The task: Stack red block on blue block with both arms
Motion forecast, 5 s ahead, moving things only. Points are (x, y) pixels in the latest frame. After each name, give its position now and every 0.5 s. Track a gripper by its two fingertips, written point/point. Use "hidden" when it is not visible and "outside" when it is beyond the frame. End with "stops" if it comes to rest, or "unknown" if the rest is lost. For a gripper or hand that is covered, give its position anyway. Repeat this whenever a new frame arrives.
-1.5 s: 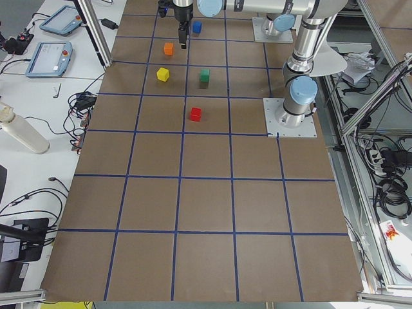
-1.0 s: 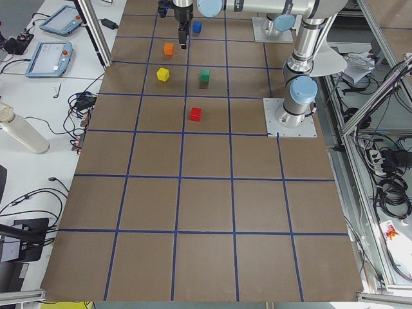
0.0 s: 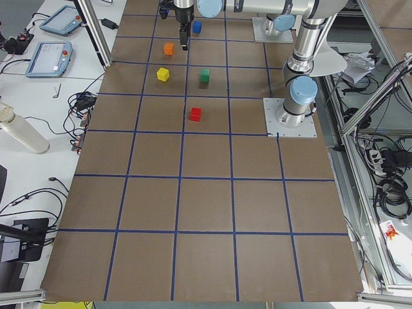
robot's left gripper: (185, 50)/(188, 38) (185, 53)/(188, 40) (182, 51)/(184, 39) (181, 52)/(183, 39) (181, 52)/(184, 40) (181, 53)/(184, 40) (182, 78)/(184, 65) (186, 104)/(189, 91) (194, 116)/(197, 103) (195, 120)/(198, 107) (194, 118)/(195, 110)

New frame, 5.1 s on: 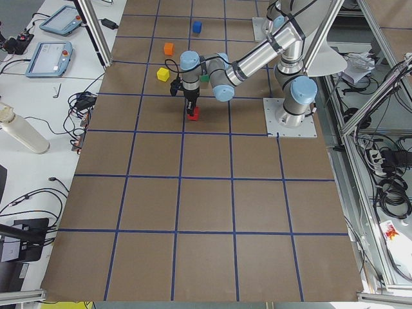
red block: (193, 113) (188, 85) (187, 64) (193, 58) (200, 52) (202, 51) (202, 54) stops
robot's left gripper: (193, 116)/(194, 109) (183, 93)/(185, 86) (187, 61)/(188, 55) (197, 51)/(198, 44) (201, 51)/(202, 45) (201, 54)/(201, 47) (200, 56)/(201, 50) (201, 58)/(201, 51) (197, 56)/(198, 46) (191, 59)/(192, 47) (189, 57)/(190, 44)
robot's right gripper: outside outside outside outside outside outside outside outside outside outside (202, 23)/(203, 14)

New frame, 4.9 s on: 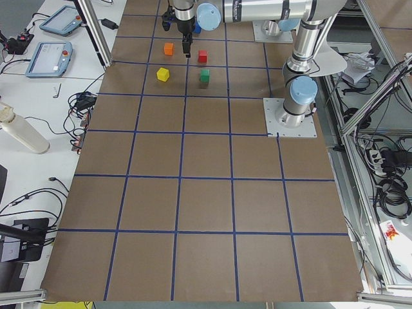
red block: (203, 57) (203, 57) (203, 57) (202, 56) (202, 55) hidden hidden hidden (198, 19) stops
robot's right gripper: (201, 20)/(202, 11) (203, 44)/(205, 35) (203, 55)/(204, 45) (203, 59)/(205, 49) (204, 59)/(205, 53) (201, 49)/(202, 43) (196, 28)/(197, 22) (196, 21)/(197, 15) (199, 20)/(200, 14) stops

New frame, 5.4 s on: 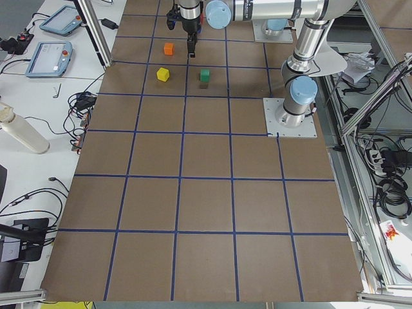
robot's right gripper: (199, 21)/(201, 17) (198, 22)/(200, 17) (198, 22)/(200, 17) (198, 22)/(200, 17) (198, 22)/(200, 17) (197, 22)/(198, 17) (197, 23)/(198, 17) (196, 21)/(199, 12) outside outside outside

